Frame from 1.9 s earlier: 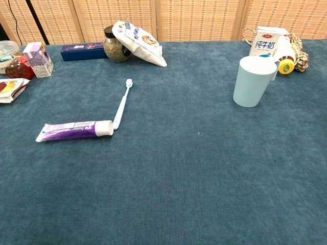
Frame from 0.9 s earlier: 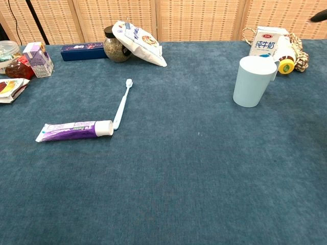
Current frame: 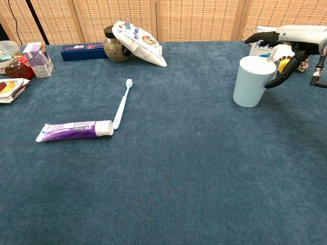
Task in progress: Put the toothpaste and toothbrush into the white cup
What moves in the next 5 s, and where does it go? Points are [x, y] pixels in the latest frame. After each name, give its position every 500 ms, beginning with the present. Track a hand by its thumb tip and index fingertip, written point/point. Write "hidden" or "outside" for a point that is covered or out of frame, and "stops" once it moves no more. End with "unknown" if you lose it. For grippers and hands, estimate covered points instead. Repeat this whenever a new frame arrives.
white cup with handle: [254, 81] [248, 79] [209, 89] [162, 103] [149, 116] [148, 120] stops
left robot hand: outside outside outside outside outside outside outside [0, 110]/[19, 63] [36, 128]/[65, 76] [69, 137]/[95, 89] [80, 136]/[96, 110]
right robot hand: [266, 86]/[245, 42] [254, 84]/[238, 52] [216, 98]/[193, 66] [169, 116]/[143, 82] [155, 128]/[129, 94] [159, 125]/[123, 82] [222, 89]/[196, 29] outside outside outside outside

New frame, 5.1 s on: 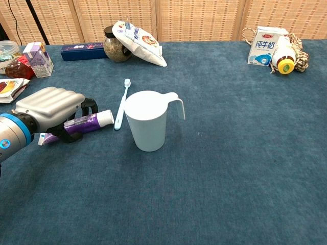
purple toothpaste tube: [77, 127] [71, 112] [84, 52] [119, 37] [149, 52] [157, 68] [157, 104] stops
left robot hand: [81, 135]/[96, 114] [76, 117]/[86, 100] [86, 62]/[98, 32] [122, 41]/[119, 12] [152, 60]/[146, 28] [160, 70]/[157, 34] [155, 72]/[155, 18] [121, 57]/[120, 14] [95, 90]/[121, 61] [98, 110]/[124, 96] [108, 119]/[131, 103]

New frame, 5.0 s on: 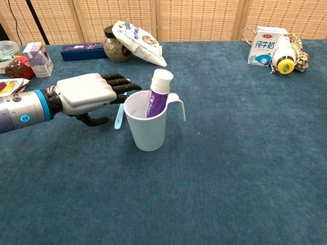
light blue toothbrush: [122, 105] [122, 105] [124, 105] [124, 105] [124, 105] [124, 105] [124, 105] [124, 103] [126, 91] [124, 58] [115, 31]
left robot hand: [108, 119]/[131, 103] [115, 118]/[134, 105] [121, 117]/[137, 106] [120, 117]/[134, 107] [122, 116]/[133, 107] [122, 117]/[133, 108] [123, 116]/[133, 108] [124, 112]/[134, 104] [125, 96]/[135, 88] [117, 57]/[125, 52] [99, 18]/[109, 15]

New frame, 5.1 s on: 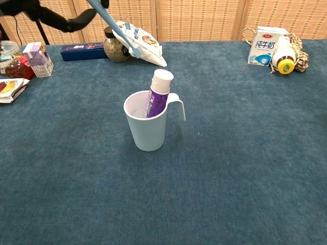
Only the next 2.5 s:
light blue toothbrush: [113, 25] [75, 35] [93, 56] [118, 69] [121, 93] [120, 99]
left robot hand: [95, 11]/[105, 7] [53, 19]/[67, 17] [78, 47]/[92, 45] [108, 65]/[121, 63] [106, 40]/[127, 13] outside

